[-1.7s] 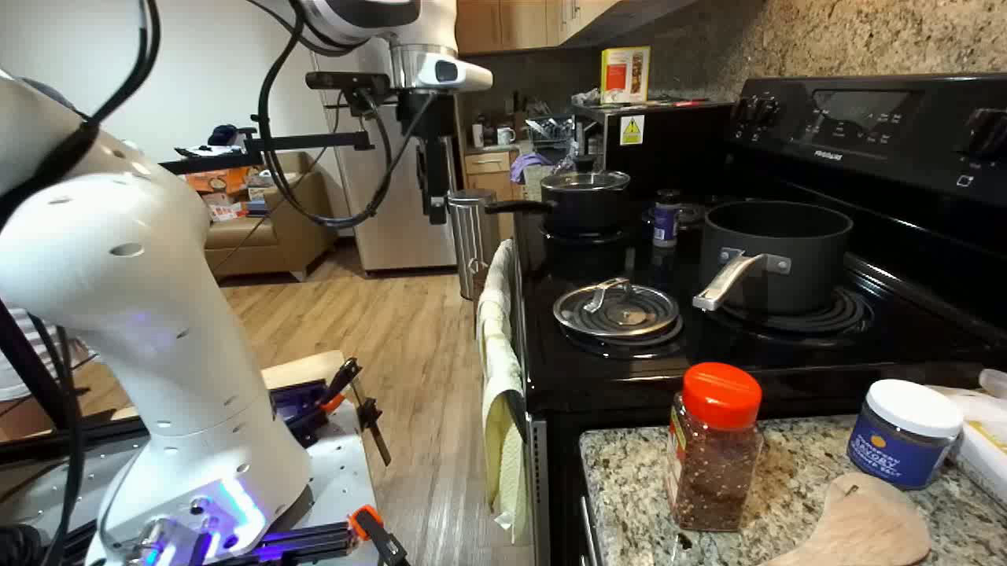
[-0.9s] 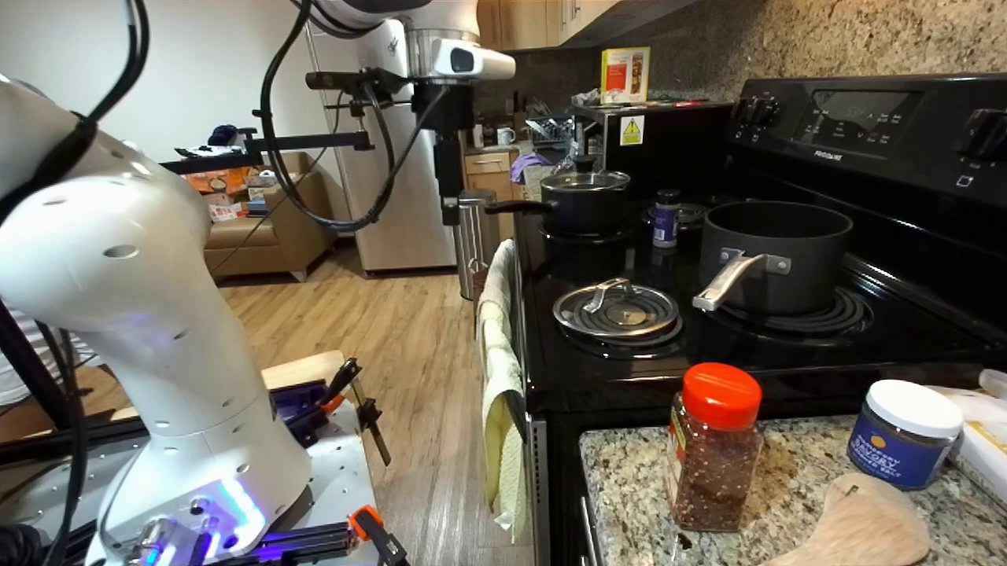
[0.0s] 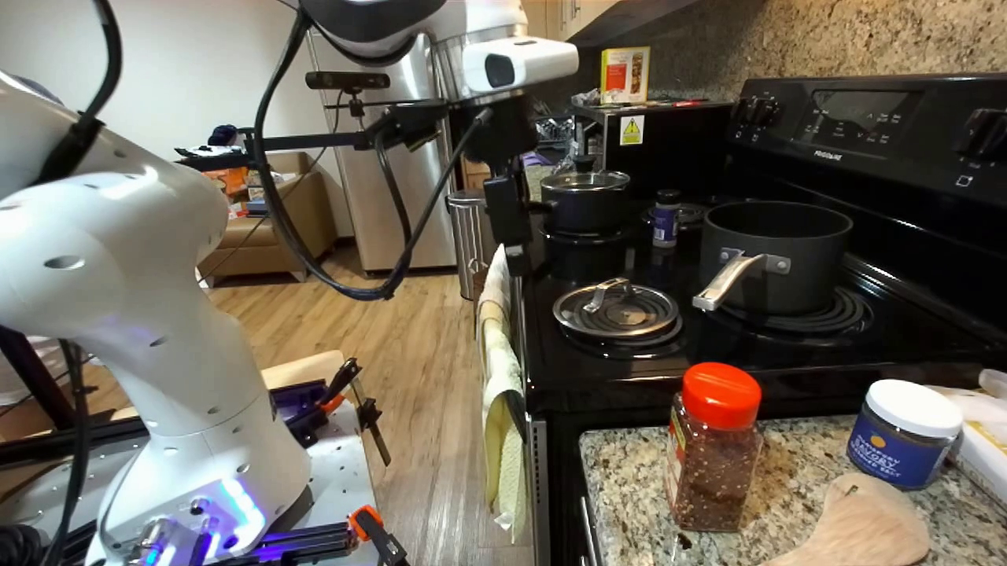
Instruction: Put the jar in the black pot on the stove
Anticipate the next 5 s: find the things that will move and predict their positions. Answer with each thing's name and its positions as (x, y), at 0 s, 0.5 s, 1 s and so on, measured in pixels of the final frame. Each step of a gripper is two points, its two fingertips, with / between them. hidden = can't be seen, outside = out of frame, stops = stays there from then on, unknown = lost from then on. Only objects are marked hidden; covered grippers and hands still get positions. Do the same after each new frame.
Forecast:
black robot gripper: (519, 275)/(510, 256) (559, 280)/(547, 258) (606, 241)/(590, 224) (624, 235)/(607, 218) (617, 244)/(604, 227) (606, 249)/(597, 230) (592, 253)/(588, 233) (585, 255)/(582, 234) (603, 266)/(597, 245) (649, 314)/(638, 286) (690, 346)/(676, 313)

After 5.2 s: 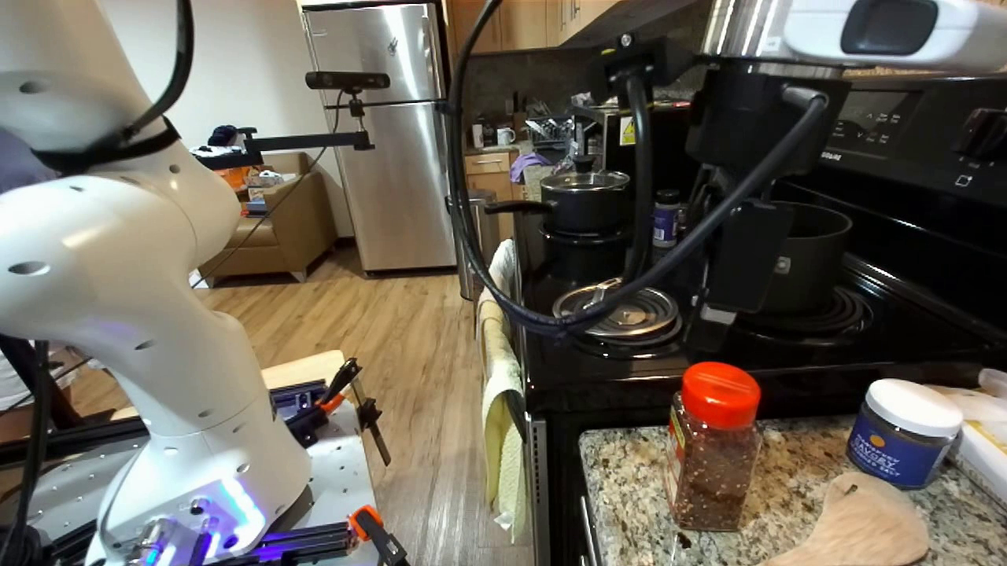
spice jar with red lid: (714, 448) (714, 448) (714, 448) (714, 448) (714, 448) (714, 448) (715, 448) (716, 443) (723, 433) (740, 386) (769, 270)
black robot gripper: (703, 352)/(688, 318) (702, 354)/(687, 319) (700, 357)/(686, 322) (700, 357)/(686, 322) (691, 371)/(681, 336) (697, 381)/(686, 348) (696, 409)/(689, 376) (704, 410)/(697, 385) (711, 398)/(703, 374) (727, 347)/(718, 327) (758, 220)/(744, 210)

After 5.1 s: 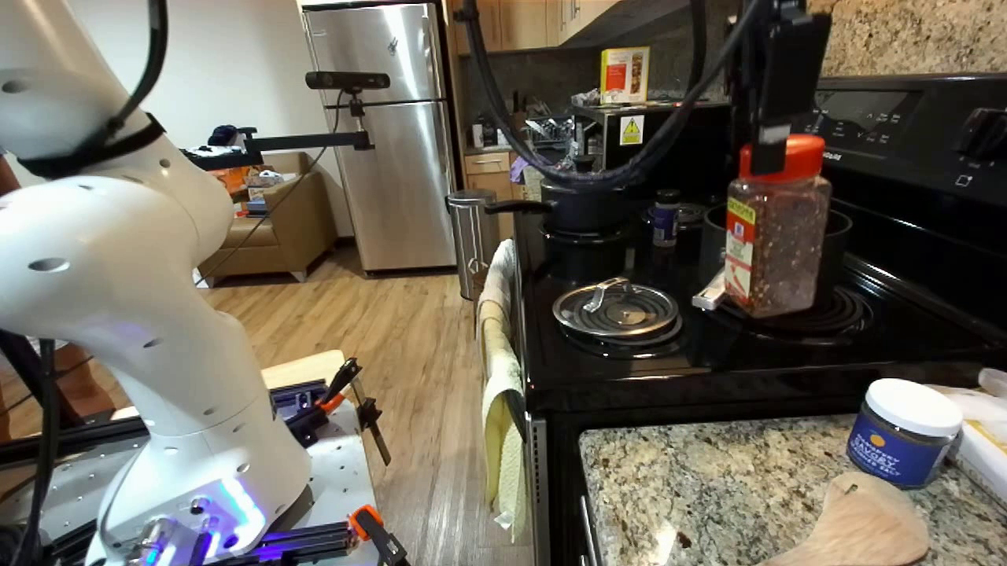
spice jar with red lid: (777, 228) (741, 155) (746, 152) (775, 115) (773, 225) (771, 264) stops
black robot gripper: (768, 173)/(751, 167) (753, 92)/(730, 89) (761, 88)/(735, 86) (798, 54)/(764, 55) (820, 81)/(784, 78) (828, 100)/(792, 94) (851, 70)/(792, 68) (854, 32)/(784, 42) (779, 56)/(715, 67) (708, 91)/(657, 94) (640, 127)/(602, 120)

